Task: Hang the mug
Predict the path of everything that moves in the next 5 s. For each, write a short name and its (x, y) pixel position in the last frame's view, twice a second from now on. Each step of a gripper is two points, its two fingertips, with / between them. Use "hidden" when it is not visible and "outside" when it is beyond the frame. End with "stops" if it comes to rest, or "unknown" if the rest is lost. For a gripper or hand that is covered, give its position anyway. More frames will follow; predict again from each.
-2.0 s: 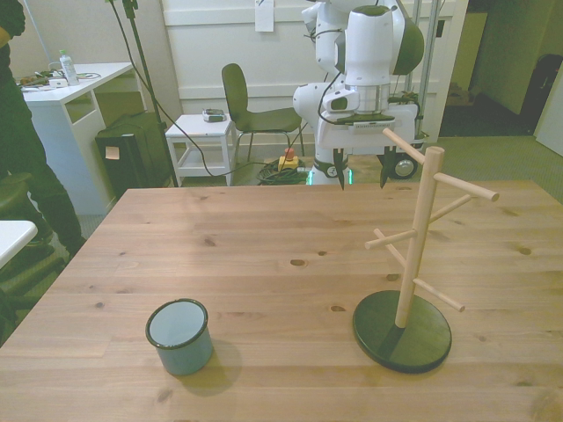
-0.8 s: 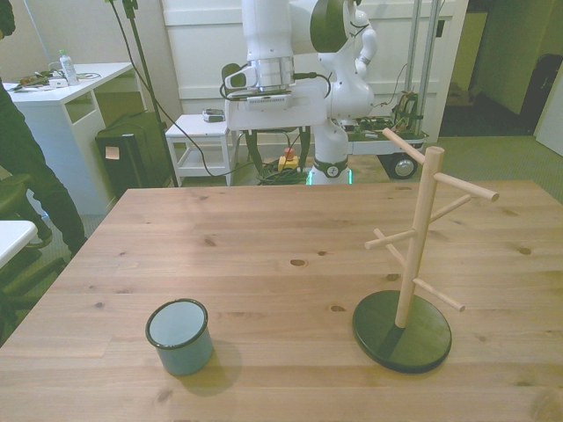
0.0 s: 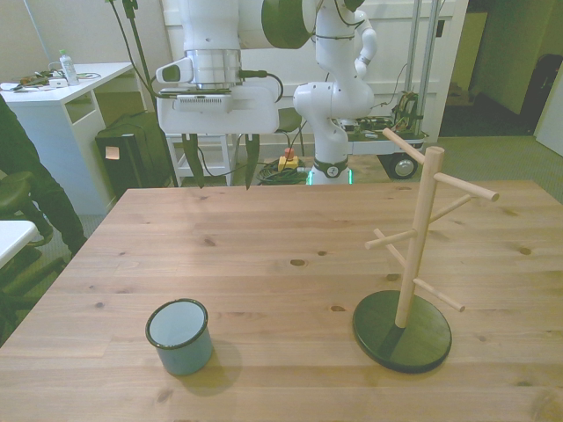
blue enamel mug: (180, 337) (180, 337) (180, 337) (180, 337) (180, 337) (181, 337) (184, 339) (193, 341) (201, 339) (200, 323) (182, 248)
robot gripper: (201, 188)/(247, 190) (171, 202)/(222, 206) (163, 231)/(219, 235) (175, 266)/(232, 269) (187, 302)/(244, 303) (197, 331)/(255, 331) (203, 336)/(258, 337) (214, 339)/(249, 340) (224, 341)/(239, 341) (224, 327)/(232, 327) (208, 252)/(215, 254)

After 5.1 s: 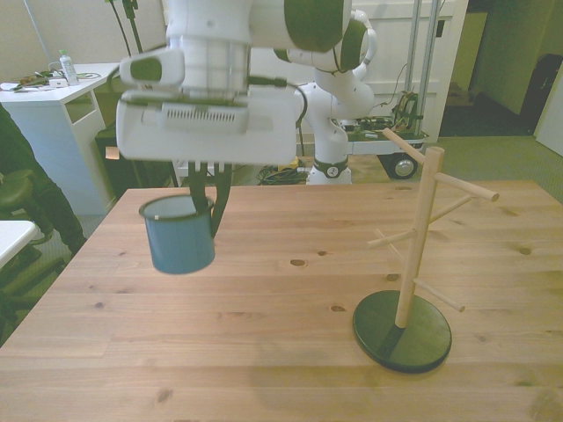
blue enamel mug: (179, 233) (205, 153) (246, 118) (308, 121) (329, 115) (388, 115) (445, 122) (471, 135) (490, 152) (500, 163) (514, 172)
robot gripper: (205, 237)/(212, 239) (229, 157)/(236, 158) (267, 122)/(273, 124) (327, 124)/(332, 126) (348, 120)/(354, 122) (408, 120)/(414, 121) (464, 127)/(470, 128) (491, 141)/(497, 142) (509, 158)/(515, 158) (519, 169)/(526, 170) (533, 178)/(539, 179)

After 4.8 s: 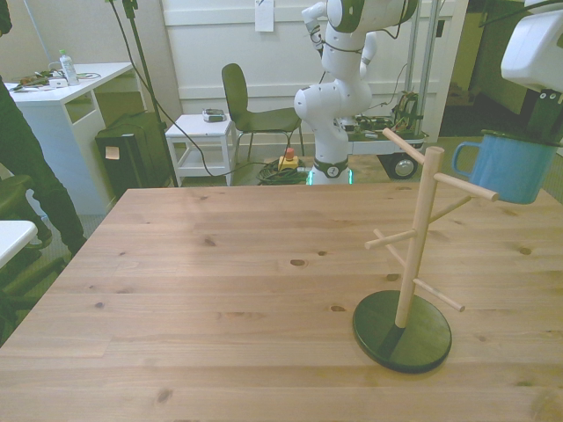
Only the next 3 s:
blue enamel mug: (508, 167) (521, 180) (521, 193) (512, 201) (500, 208) (488, 215) (476, 222)
robot gripper: (528, 173)/(534, 174) (541, 186)/(548, 187) (540, 199)/(547, 200) (530, 207)/(536, 208) (518, 213)/(524, 214) (506, 221)/(512, 221) (494, 228)/(501, 229)

